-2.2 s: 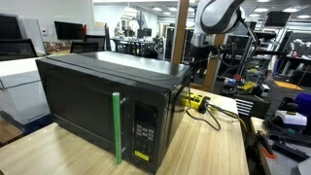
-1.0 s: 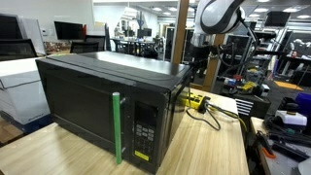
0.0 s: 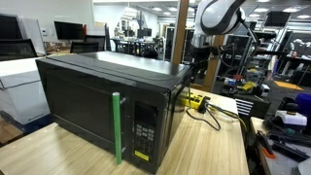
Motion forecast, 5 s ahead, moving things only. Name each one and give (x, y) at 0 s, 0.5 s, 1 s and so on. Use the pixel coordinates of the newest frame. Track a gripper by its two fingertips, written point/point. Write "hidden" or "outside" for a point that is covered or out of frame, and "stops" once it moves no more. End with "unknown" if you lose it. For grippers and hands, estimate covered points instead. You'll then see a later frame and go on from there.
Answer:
gripper: (201, 79)/(192, 83) (208, 88)/(200, 93) (212, 96)/(204, 101) (223, 100)/(213, 104) (229, 101)/(219, 105) (219, 100)/(210, 105) (216, 102)/(208, 106) (216, 102)/(208, 106) (226, 108)/(218, 113) (228, 110)/(218, 115) (224, 107)/(219, 109)

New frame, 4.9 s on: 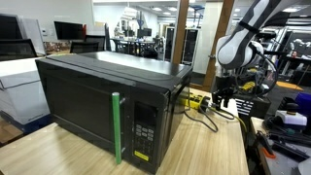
black power cord with plug: (208, 115) (208, 114) (208, 114) (207, 113) (207, 113) (207, 113) (207, 113) (207, 113) (207, 113) (209, 111) (215, 107)
gripper: (226, 107)/(218, 110) (221, 108)/(219, 108) (222, 108)/(218, 109) (224, 105)/(214, 108) (225, 104)/(214, 108) (223, 102)/(211, 106) (220, 104)/(209, 107) (223, 106)/(211, 109) (219, 108)/(211, 110) (214, 109)/(211, 110) (223, 103)/(220, 104)

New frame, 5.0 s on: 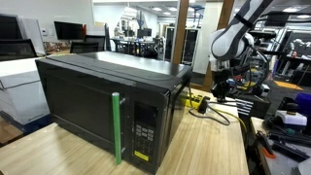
black power cord with plug: (215, 107) (216, 99) (214, 94) (212, 90) (209, 88) (210, 88) (210, 88) (210, 90) (208, 91) stops
gripper: (223, 103)/(220, 104) (224, 86)/(223, 87) (218, 82)/(218, 83) (212, 82)/(212, 83) (207, 83)/(208, 84) (211, 84)/(211, 85) (213, 86)/(213, 86) (212, 87)/(212, 88) (209, 88)/(209, 89) (208, 89)/(208, 90) (206, 89)/(207, 90)

